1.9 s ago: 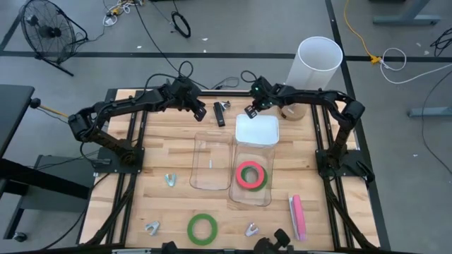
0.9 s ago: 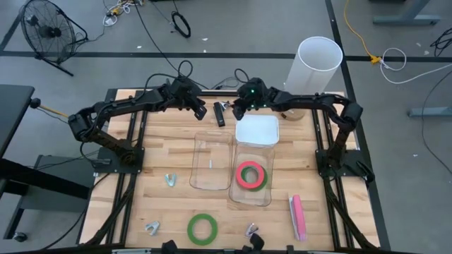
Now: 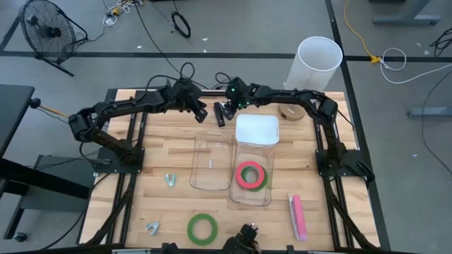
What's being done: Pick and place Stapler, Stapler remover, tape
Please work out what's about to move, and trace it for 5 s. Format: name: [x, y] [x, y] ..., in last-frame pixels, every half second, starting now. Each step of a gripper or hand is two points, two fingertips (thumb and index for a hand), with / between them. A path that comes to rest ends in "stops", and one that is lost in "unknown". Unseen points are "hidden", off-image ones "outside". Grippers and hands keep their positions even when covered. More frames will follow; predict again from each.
robot's left gripper: [206, 105]/[206, 105] [206, 105]/[206, 105] [206, 105]/[206, 105] [206, 105]/[206, 105] [206, 104]/[206, 105] [210, 103]/[210, 104] [208, 107]/[211, 109] [211, 107]/[219, 109] [216, 108]/[224, 109] [215, 112]/[223, 112] [214, 115]/[223, 115]
robot's right gripper: [226, 108]/[230, 103] [225, 106]/[230, 101] [228, 106]/[233, 102] [226, 103]/[231, 99] [231, 106]/[234, 103] [231, 110]/[232, 109] [237, 146]/[238, 140] [235, 159]/[235, 152] [233, 168]/[232, 160] stops

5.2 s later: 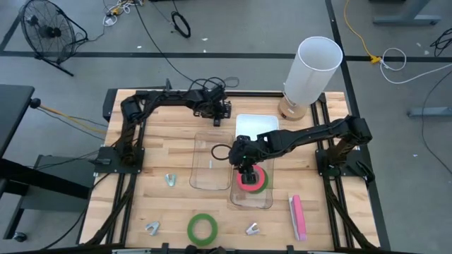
black stapler: [218, 114] hidden hidden hidden hidden hidden [209, 150] stops
robot's left gripper: [214, 116]/[222, 116] [207, 115]/[212, 116] [195, 119]/[199, 122] [198, 151]/[201, 156] [208, 151]/[210, 156] [208, 150]/[211, 155] [207, 146]/[212, 156] [208, 120]/[213, 129] [210, 93]/[215, 98] [219, 93]/[222, 98] [224, 96]/[228, 103]
robot's right gripper: [235, 170]/[234, 162] [234, 170]/[234, 162] [234, 159]/[235, 151] [233, 154]/[234, 146] [234, 154]/[236, 146] [236, 154]/[238, 146] [242, 153]/[243, 145] [242, 153]/[244, 145] [244, 155]/[245, 147] [242, 153]/[243, 146] [240, 154]/[241, 146]

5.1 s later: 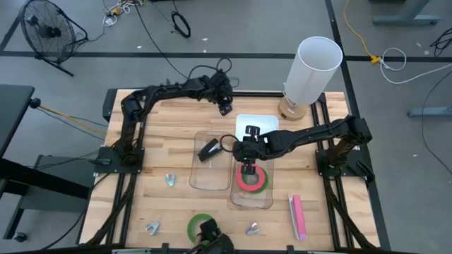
hand on the left: outside outside outside outside [198, 247]/[197, 237] [192, 249]/[193, 242] [186, 250]/[185, 243] [185, 251]/[185, 244] outside outside outside
robot's left gripper: [224, 96]/[228, 104] [226, 101]/[230, 108] [226, 102]/[230, 109] [222, 106]/[224, 113] [217, 102]/[218, 108] [226, 103]/[228, 108] [206, 114]/[207, 118] [210, 106]/[212, 109] [219, 104]/[223, 107] [219, 101]/[226, 106] [219, 103]/[227, 108]

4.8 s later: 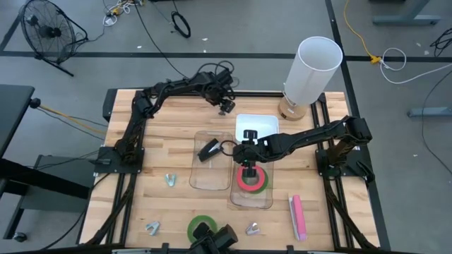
black staple remover: [221, 110] hidden hidden hidden hidden [249, 117] [255, 122] [268, 127] stops
robot's left gripper: [218, 104]/[226, 109] [219, 110]/[226, 115] [221, 109]/[221, 109] [218, 111]/[218, 111] [217, 112]/[217, 113] [244, 121]/[244, 121] [247, 121]/[248, 124] [230, 119]/[232, 123] [185, 134]/[188, 138] [159, 158]/[163, 160] [168, 170]/[172, 172]

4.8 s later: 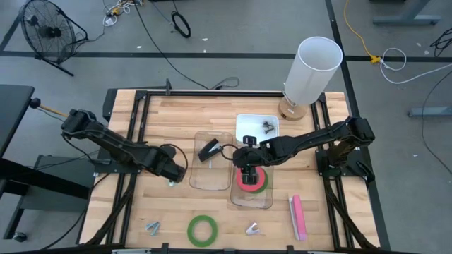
mint green staple remover: [170, 180] [170, 180] hidden hidden hidden hidden hidden [206, 133] [207, 132] stops
robot's left gripper: [168, 168]/[172, 170] [166, 173]/[171, 174] [166, 175]/[170, 176] [167, 177]/[172, 179] [166, 176]/[168, 176] [163, 159]/[165, 160] [183, 129]/[185, 130] [201, 125]/[203, 127] [205, 125]/[206, 127] stops
robot's right gripper: [238, 166]/[238, 158] [237, 166]/[237, 158] [237, 166]/[236, 158] [237, 167]/[237, 159] [237, 167]/[237, 159] [237, 167]/[236, 159] [214, 155]/[215, 146] [208, 139]/[210, 130] [204, 140]/[207, 130] [205, 139]/[208, 128] [207, 135]/[210, 125]

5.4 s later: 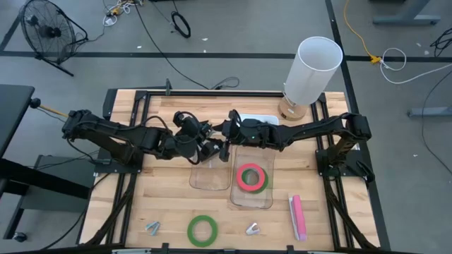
mint green staple remover: [210, 131] hidden hidden hidden hidden hidden hidden hidden [249, 127] stops
robot's left gripper: [210, 124]/[211, 126] [210, 125]/[212, 127] [208, 122]/[212, 126] [204, 122]/[209, 127] [196, 127]/[200, 132] [186, 129]/[190, 134] [186, 129]/[190, 134] [186, 130]/[190, 135] [187, 132]/[191, 137] stops
robot's right gripper: [206, 135]/[209, 126] [205, 134]/[207, 127] [207, 129]/[208, 127] [223, 122]/[223, 120] [250, 130]/[250, 128] [255, 132]/[258, 127] [252, 141]/[256, 130] [252, 191]/[252, 179] [252, 238]/[250, 224] [255, 248]/[254, 236] [257, 243]/[256, 232]

